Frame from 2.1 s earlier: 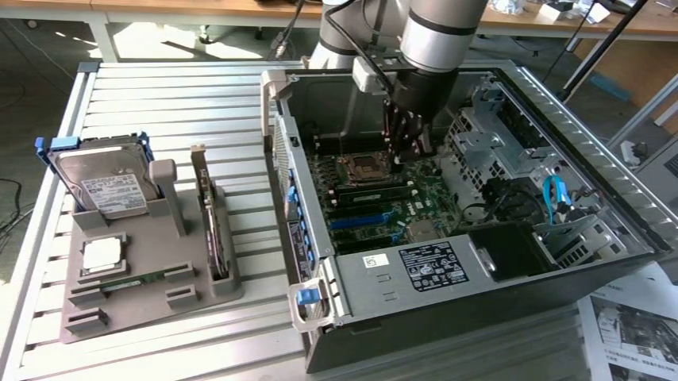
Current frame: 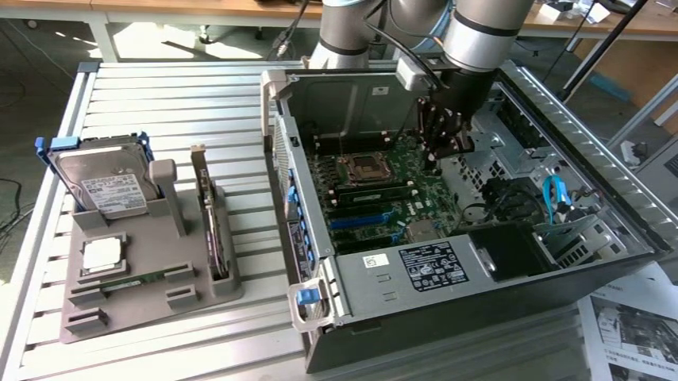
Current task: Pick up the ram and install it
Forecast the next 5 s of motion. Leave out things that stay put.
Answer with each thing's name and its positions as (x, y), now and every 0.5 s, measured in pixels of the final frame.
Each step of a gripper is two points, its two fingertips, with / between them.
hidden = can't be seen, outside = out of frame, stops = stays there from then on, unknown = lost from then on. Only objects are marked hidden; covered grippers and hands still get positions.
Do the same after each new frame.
gripper: (426, 163)/(426, 163) (426, 163)/(426, 163) (426, 163)/(426, 164) (424, 167)/(424, 168) (422, 172)/(422, 172) (417, 176)/(417, 176) (414, 179)/(414, 180) stops

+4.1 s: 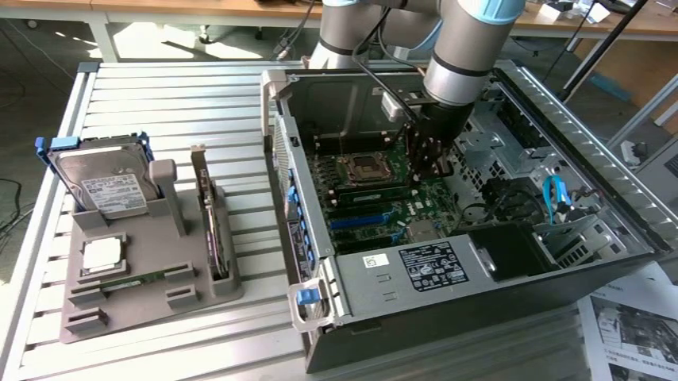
gripper: (412, 182)/(412, 182) (411, 184)/(411, 184) (412, 182)/(412, 182) (414, 176)/(414, 177) (401, 178)/(402, 178) (382, 180)/(382, 181) (371, 183)/(371, 183) (370, 185)/(370, 185) (369, 187)/(369, 187) stops

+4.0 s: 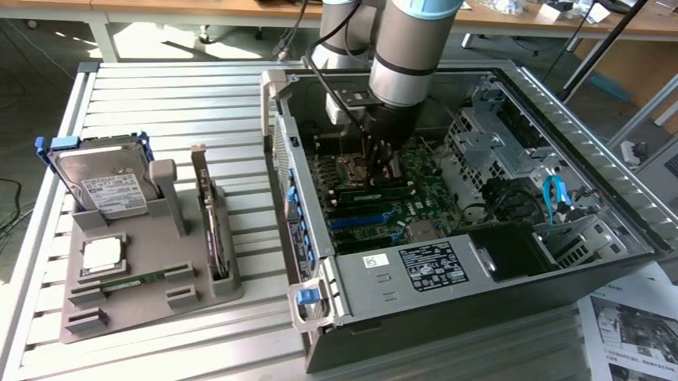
gripper: (369, 187)/(369, 187) (368, 188)/(368, 188) (368, 190)/(368, 190) (369, 185)/(369, 185) (372, 177)/(372, 177) (375, 169)/(375, 169) stops

